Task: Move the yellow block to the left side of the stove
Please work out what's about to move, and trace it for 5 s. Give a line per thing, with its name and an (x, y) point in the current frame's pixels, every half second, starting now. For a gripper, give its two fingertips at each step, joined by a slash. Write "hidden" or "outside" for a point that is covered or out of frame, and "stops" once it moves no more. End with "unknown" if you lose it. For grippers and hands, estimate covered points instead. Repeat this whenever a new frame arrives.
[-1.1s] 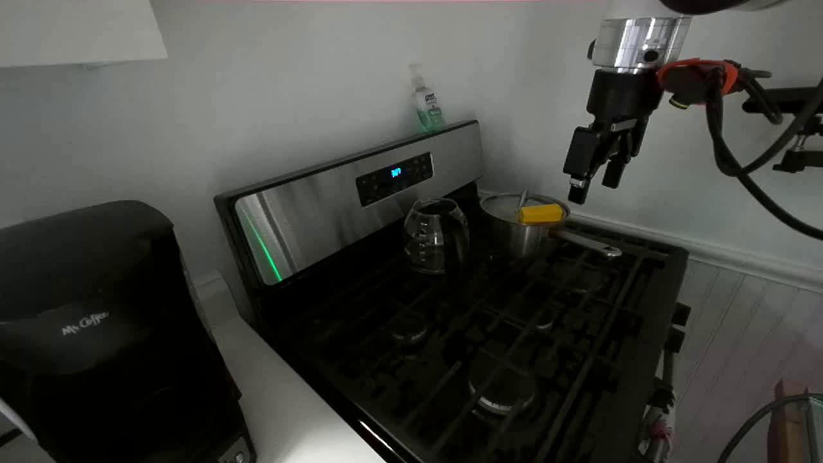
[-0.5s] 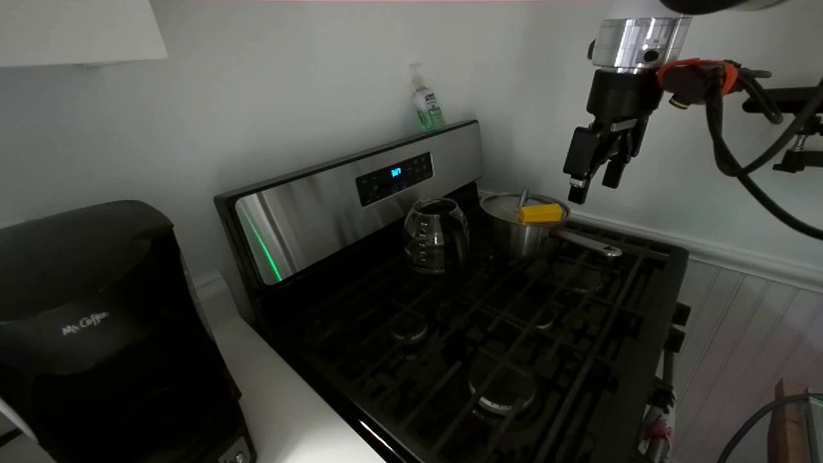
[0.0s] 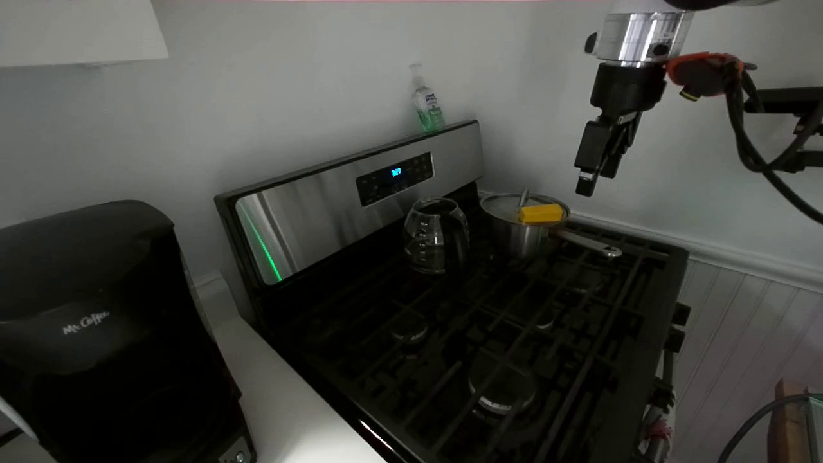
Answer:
yellow block: (540, 213) (540, 213) (540, 213) (540, 213) (540, 213) (540, 214) (541, 214) (545, 210) (554, 199) (545, 238) (529, 266)
gripper: (607, 176)/(585, 193) (602, 158)/(600, 178) (592, 164)/(592, 184) (554, 175)/(559, 197) (554, 191)/(555, 214) (555, 198)/(554, 218) (546, 206)/(545, 221) (548, 210)/(549, 217) (556, 193)/(561, 199) (540, 244)/(552, 252) (534, 261)/(543, 270)

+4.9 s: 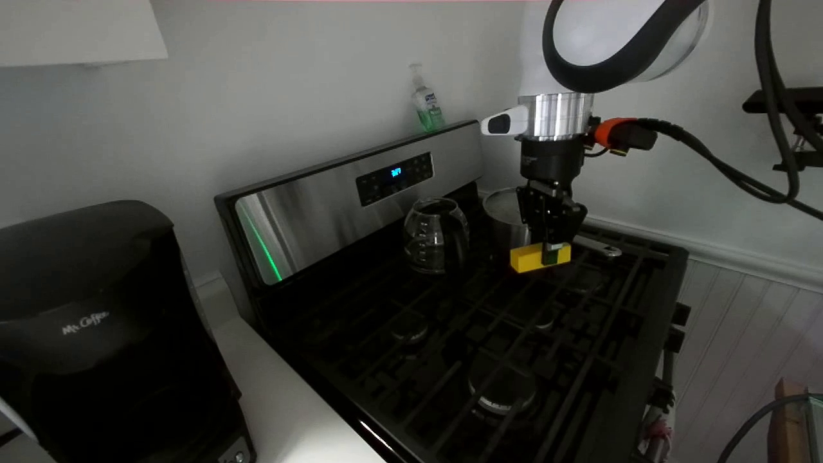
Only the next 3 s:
yellow block: (540, 256) (458, 334) (426, 368) (368, 368) (374, 369) (384, 370) (395, 370)
gripper: (539, 255)/(549, 263) (465, 333)/(464, 345) (435, 364)/(428, 376) (376, 366)/(363, 376) (379, 376)/(364, 386) (388, 364)/(373, 374) (397, 363)/(381, 372)

